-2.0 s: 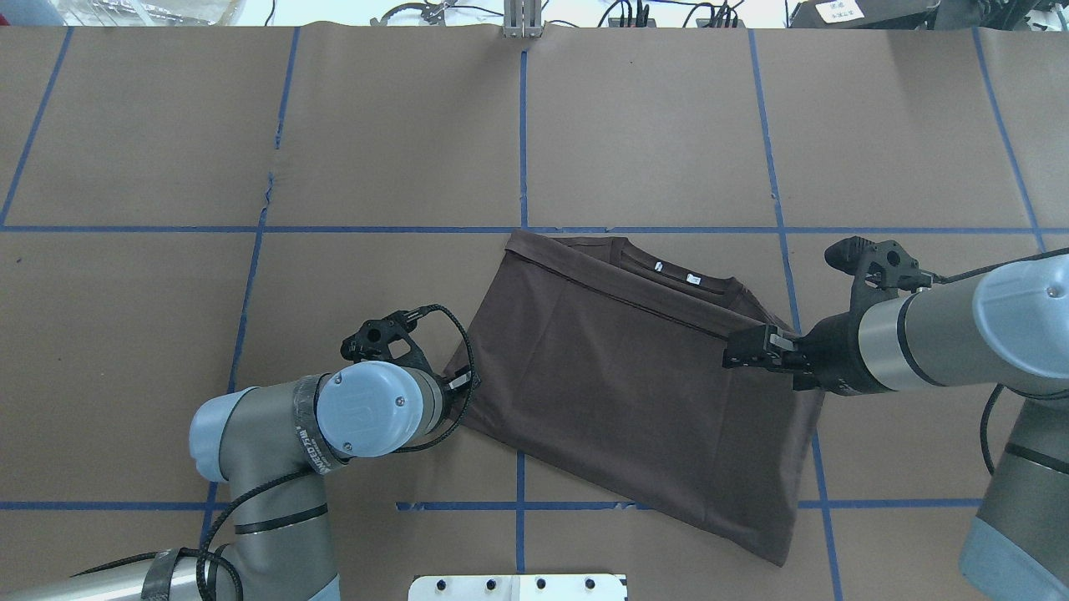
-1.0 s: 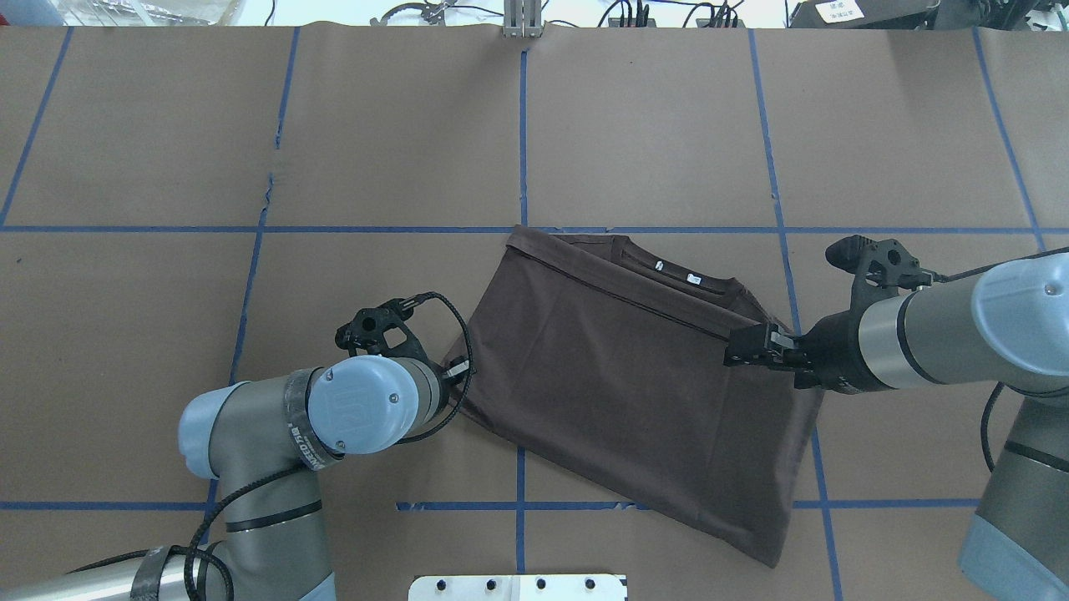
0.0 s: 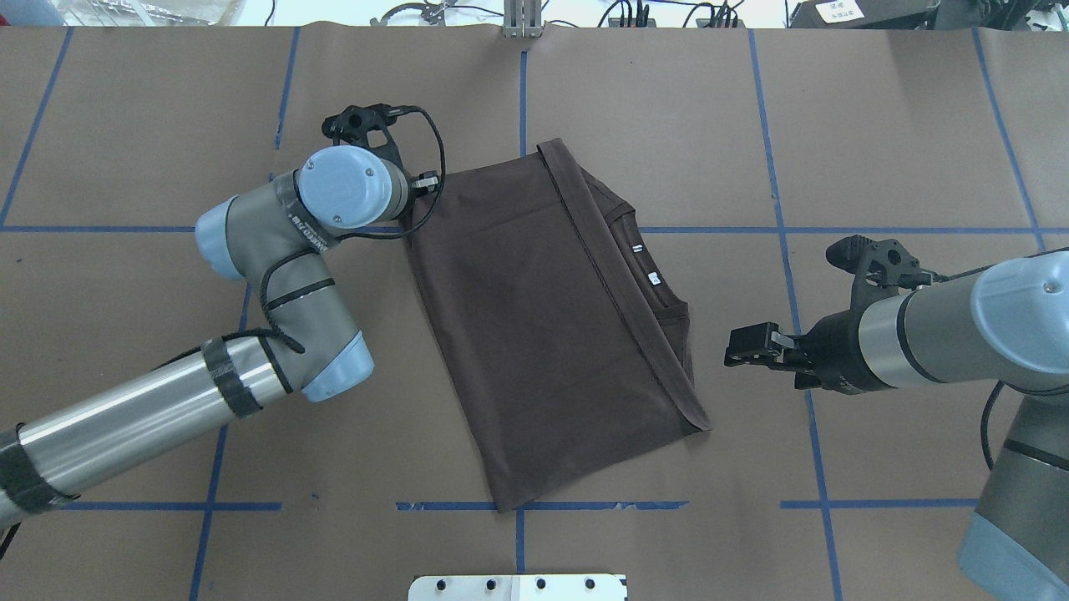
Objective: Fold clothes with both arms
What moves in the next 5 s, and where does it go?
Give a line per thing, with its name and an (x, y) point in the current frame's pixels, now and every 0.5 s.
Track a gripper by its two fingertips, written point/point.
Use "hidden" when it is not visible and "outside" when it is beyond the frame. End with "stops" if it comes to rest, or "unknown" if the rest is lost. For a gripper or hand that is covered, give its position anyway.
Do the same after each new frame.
dark brown T-shirt: (548, 316) (533, 279) stops
robot's left gripper: (405, 195)/(406, 195) (429, 130)/(431, 130) (448, 112)/(456, 111) (439, 108)/(487, 102) (401, 141)/(460, 135) (364, 168)/(426, 162) (350, 184)/(414, 178) stops
robot's right gripper: (728, 357)/(792, 378) (723, 354)/(786, 374) (722, 354)/(785, 374) (702, 343)/(765, 363) (680, 334)/(742, 345) (621, 339)/(686, 342) (593, 374)/(658, 372) (601, 395)/(664, 391) (612, 400)/(674, 395) (620, 399)/(682, 394) (641, 386)/(704, 380)

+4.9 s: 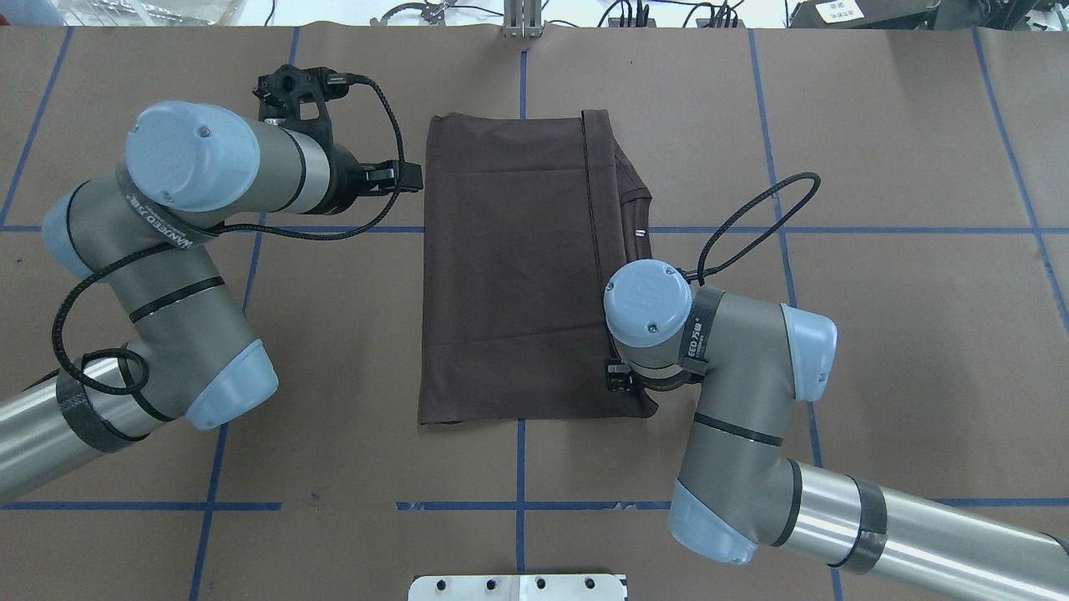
robot's left gripper: (349, 189)/(413, 183) (356, 198)/(419, 193) (359, 201)/(423, 195) (361, 201)/(425, 196) (367, 196)/(431, 191) stops
robot's right gripper: (636, 388)/(699, 382) (675, 380)/(738, 372) (694, 346)/(759, 336) (639, 275)/(703, 266) (611, 252)/(670, 243) (607, 269)/(665, 260) (615, 282)/(673, 274) (622, 283)/(679, 275) (630, 271)/(689, 263) (665, 255)/(724, 245) (665, 206)/(726, 196)

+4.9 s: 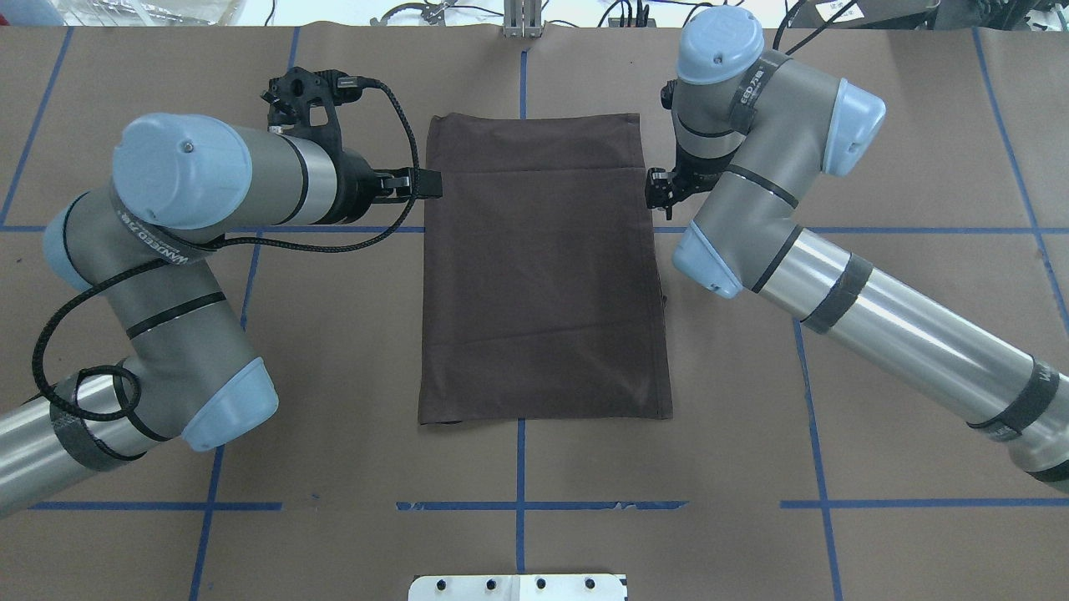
robot's left gripper: (371, 192)/(435, 188) (386, 224)/(449, 216) (402, 316)/(459, 290) (399, 376)/(455, 344) (408, 426)/(462, 396) (411, 428)/(459, 401) (418, 422)/(453, 403) (435, 409)/(437, 408) (439, 403)/(442, 402) stops
robot's right gripper: (670, 215)/(731, 206) (643, 198)/(708, 193) (650, 263)/(720, 267) (647, 295)/(718, 301) (647, 297)/(717, 304) (646, 297)/(716, 304) (646, 298)/(716, 304) (647, 298)/(717, 305) (627, 313)/(695, 333) (605, 363)/(661, 402) (619, 382)/(671, 420)

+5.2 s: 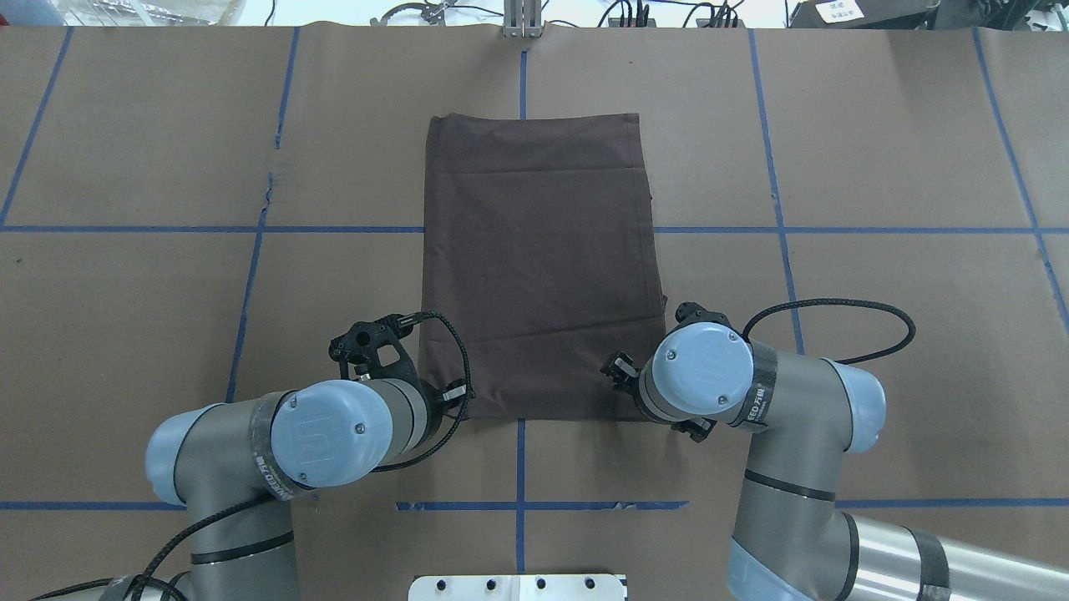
dark brown T-shirt: (540, 270) (540, 270) (540, 270) (540, 270) (537, 275) (520, 305) (506, 355) (506, 342) (504, 308) (501, 271) (501, 270)
robot's left gripper: (441, 402)/(443, 401) (441, 402)/(444, 401) (440, 401)/(443, 400) (441, 401)/(443, 400) (439, 401)/(442, 400) (420, 466)/(423, 465) (421, 503)/(424, 502) (416, 398)/(419, 397) (406, 237)/(409, 236) (388, 175)/(418, 163) (346, 141)/(402, 122)
robot's right gripper: (622, 382)/(674, 420) (624, 383)/(673, 419) (630, 385)/(661, 408) (636, 385)/(638, 386) (627, 376)/(629, 378) (627, 411)/(629, 413) (619, 437)/(621, 439) (611, 351)/(613, 352) (574, 225)/(575, 227) (568, 155)/(591, 170) (570, 135)/(619, 166)

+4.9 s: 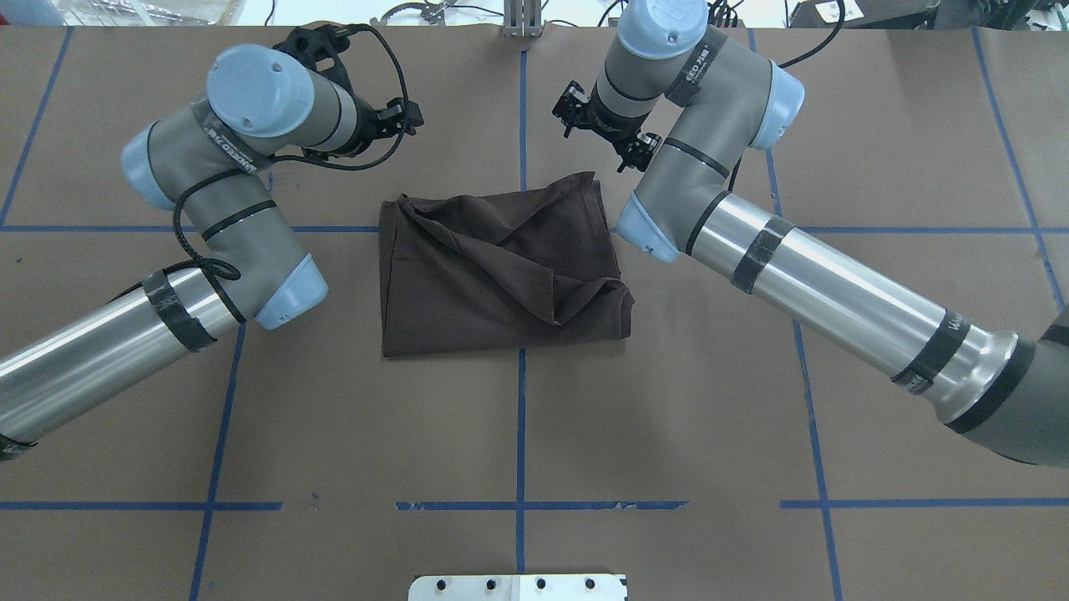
dark brown T-shirt: (501, 270) (501, 270) (501, 270) (501, 270) (501, 270) (501, 270) (499, 267) (479, 246) (471, 239) stops
robot's left gripper: (354, 148)/(409, 128) (312, 134)/(368, 116) (365, 186)/(417, 170) (383, 189)/(414, 179) (386, 187)/(413, 178) (400, 201)/(415, 197) (401, 189)/(403, 188) (372, 153)/(373, 152) (347, 143)/(373, 137) (322, 134)/(379, 122) (314, 139)/(372, 129)
robot's right gripper: (571, 136)/(617, 166) (561, 138)/(613, 170) (563, 134)/(616, 166) (569, 134)/(621, 166) (575, 138)/(627, 170) (578, 138)/(630, 170) (579, 135)/(631, 167) (586, 137)/(637, 169) (588, 144)/(640, 175) (555, 166)/(612, 185) (504, 226)/(564, 220)

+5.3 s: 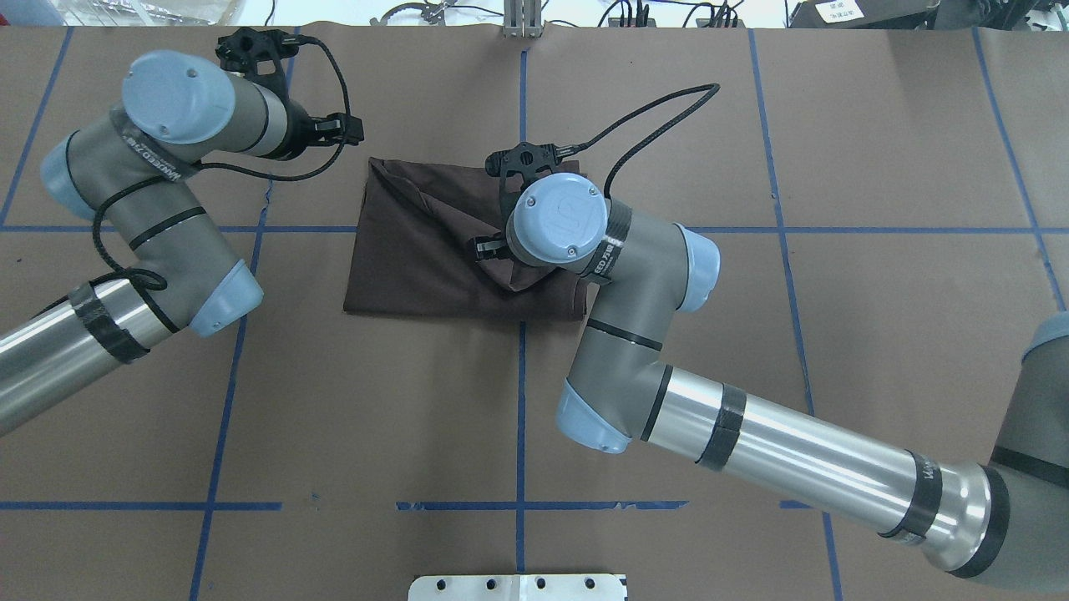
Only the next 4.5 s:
dark brown T-shirt: (471, 239) (471, 239) (471, 239) (471, 239) (471, 239) (474, 239) (485, 235) stops
robot's left gripper: (284, 148)/(343, 143) (268, 153)/(328, 150) (268, 155)/(328, 151) (268, 154)/(328, 151) (269, 153)/(329, 149) (273, 150)/(333, 147) (275, 149)/(334, 146) (268, 142)/(328, 140) (160, 85)/(223, 96) outside/(67, 70)
robot's right gripper: (488, 256)/(547, 245) (478, 284)/(526, 272) (484, 293)/(515, 284) (504, 285)/(505, 285) (525, 239)/(526, 239) (559, 198)/(559, 198) (582, 182)/(583, 182) (591, 160)/(624, 151) (749, 112)/(807, 102) (956, 117)/(1013, 116)

